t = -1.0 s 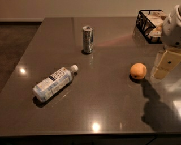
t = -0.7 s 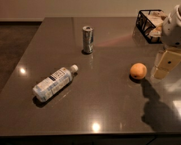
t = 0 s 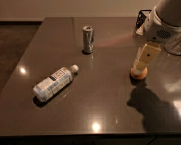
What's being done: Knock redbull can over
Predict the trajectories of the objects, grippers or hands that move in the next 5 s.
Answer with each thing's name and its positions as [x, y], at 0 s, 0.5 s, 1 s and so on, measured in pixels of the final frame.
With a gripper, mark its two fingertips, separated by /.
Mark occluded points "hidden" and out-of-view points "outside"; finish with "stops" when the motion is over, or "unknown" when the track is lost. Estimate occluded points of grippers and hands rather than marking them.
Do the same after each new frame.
silver and blue Red Bull can: [88, 40] [88, 40] [88, 40] [88, 40] [88, 40] [88, 40] [88, 40] [88, 39] [90, 39] [95, 44] [99, 49]
robot gripper: [137, 72]/[139, 51] [121, 66]/[125, 47] [108, 57]/[112, 43] [98, 52]/[103, 40] [91, 48]/[96, 36] [85, 44]/[91, 33] [81, 41]/[87, 31] [82, 40]/[86, 32] [84, 40]/[87, 33] [88, 45]/[91, 38] [92, 51]/[94, 43]

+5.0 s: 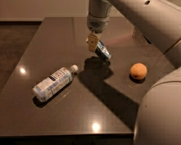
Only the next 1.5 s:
silver and blue Red Bull can: [99, 49] [102, 53] [103, 55] [104, 56]
robot gripper: [92, 51]/[94, 43] [93, 56]/[95, 47] [94, 59]/[95, 50] [93, 62]/[95, 52]

